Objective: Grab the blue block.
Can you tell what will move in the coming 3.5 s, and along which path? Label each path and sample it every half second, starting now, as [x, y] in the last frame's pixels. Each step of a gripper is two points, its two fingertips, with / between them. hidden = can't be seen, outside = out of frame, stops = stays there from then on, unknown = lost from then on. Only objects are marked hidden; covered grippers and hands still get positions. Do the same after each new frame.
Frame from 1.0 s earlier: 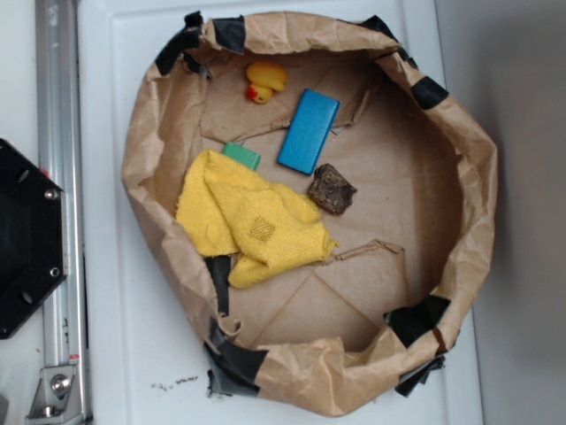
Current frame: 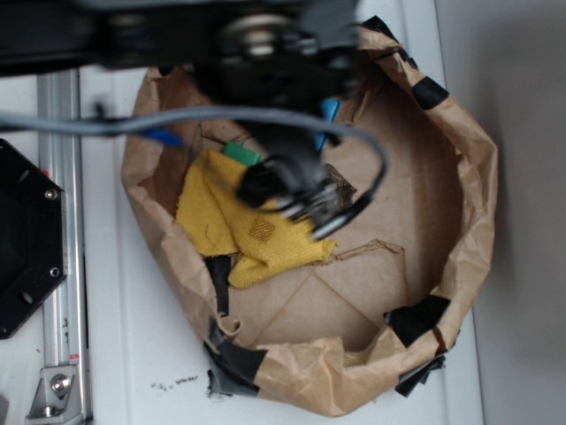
blue block: [308, 131] [308, 131] [308, 131] [308, 131] [314, 136] [326, 147] [319, 149] [299, 157]
robot's right gripper: [194, 99]/[243, 199] [299, 96]/[365, 153] [253, 122]/[329, 154] [265, 106]/[338, 135] [283, 115]/[351, 148] [311, 140]/[368, 175] [305, 147]/[354, 180] [320, 138]/[350, 202]

